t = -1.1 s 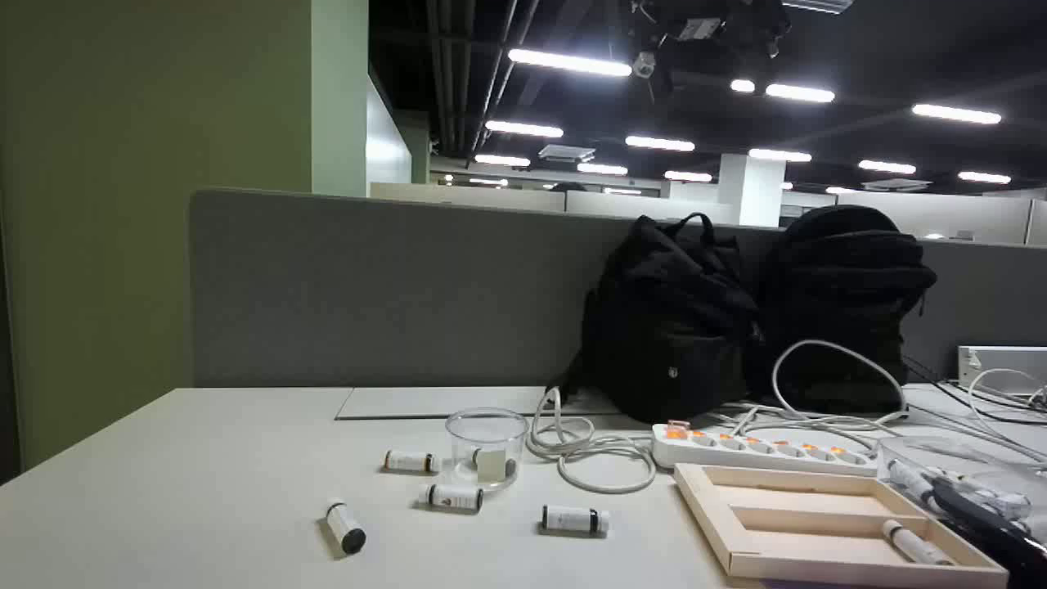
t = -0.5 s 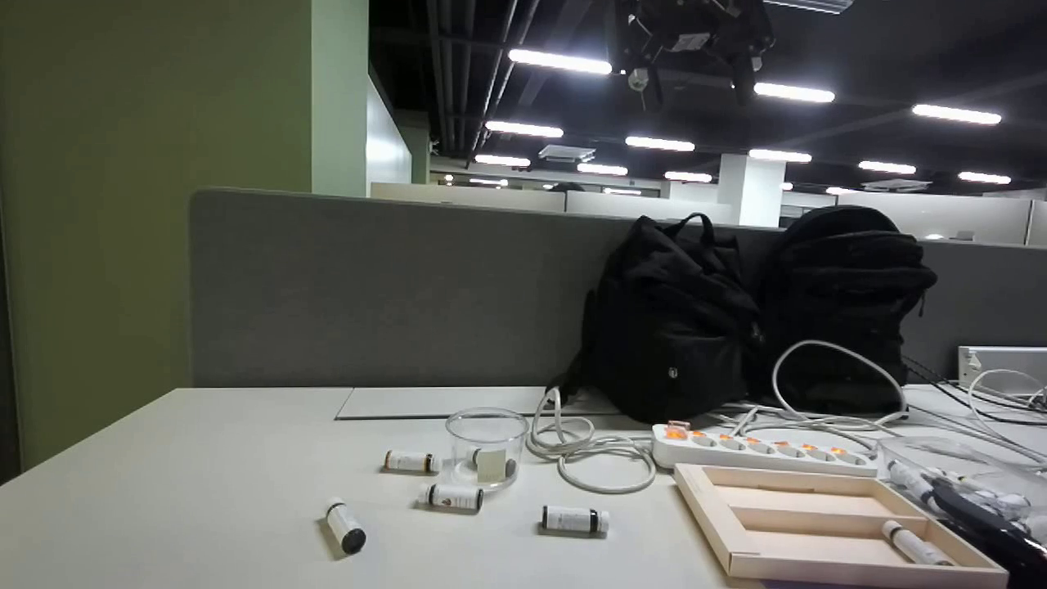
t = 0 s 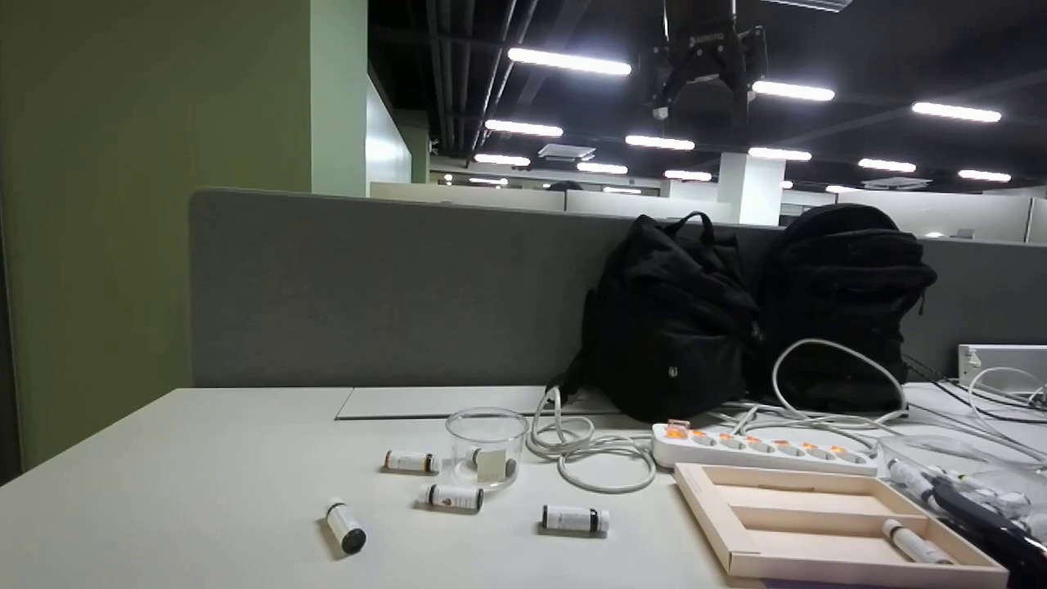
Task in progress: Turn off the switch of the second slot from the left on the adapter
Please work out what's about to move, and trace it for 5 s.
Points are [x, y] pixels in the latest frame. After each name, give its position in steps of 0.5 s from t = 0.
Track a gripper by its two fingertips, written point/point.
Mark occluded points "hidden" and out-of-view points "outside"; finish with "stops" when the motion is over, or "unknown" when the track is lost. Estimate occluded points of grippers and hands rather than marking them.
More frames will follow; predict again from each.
black robot gripper: [664, 133]/[741, 124] [709, 183]/[770, 187] [712, 187]/[772, 193] [704, 205]/[767, 212] [688, 283]/[748, 290] [718, 361]/[738, 364] [741, 400]/[748, 400] [741, 418]/[748, 418] [735, 427]/[742, 427] [730, 435]/[736, 435] [727, 438]/[734, 438]

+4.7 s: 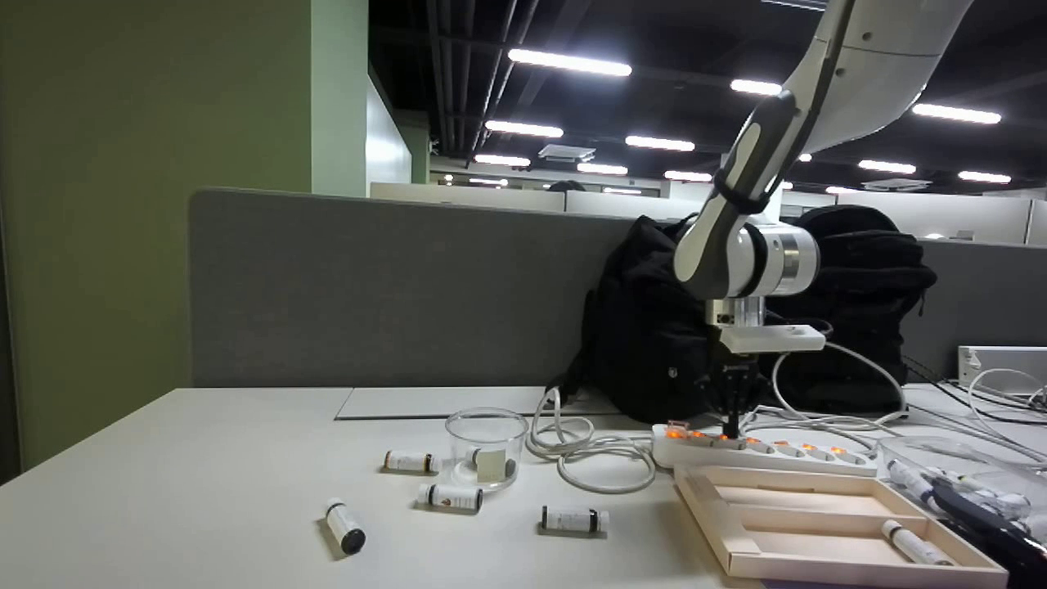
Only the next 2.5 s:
black robot gripper: [728, 438]/[735, 438] [727, 437]/[733, 437] [726, 436]/[732, 436] [721, 437]/[728, 437] [713, 438]/[720, 438] [709, 380]/[716, 380]

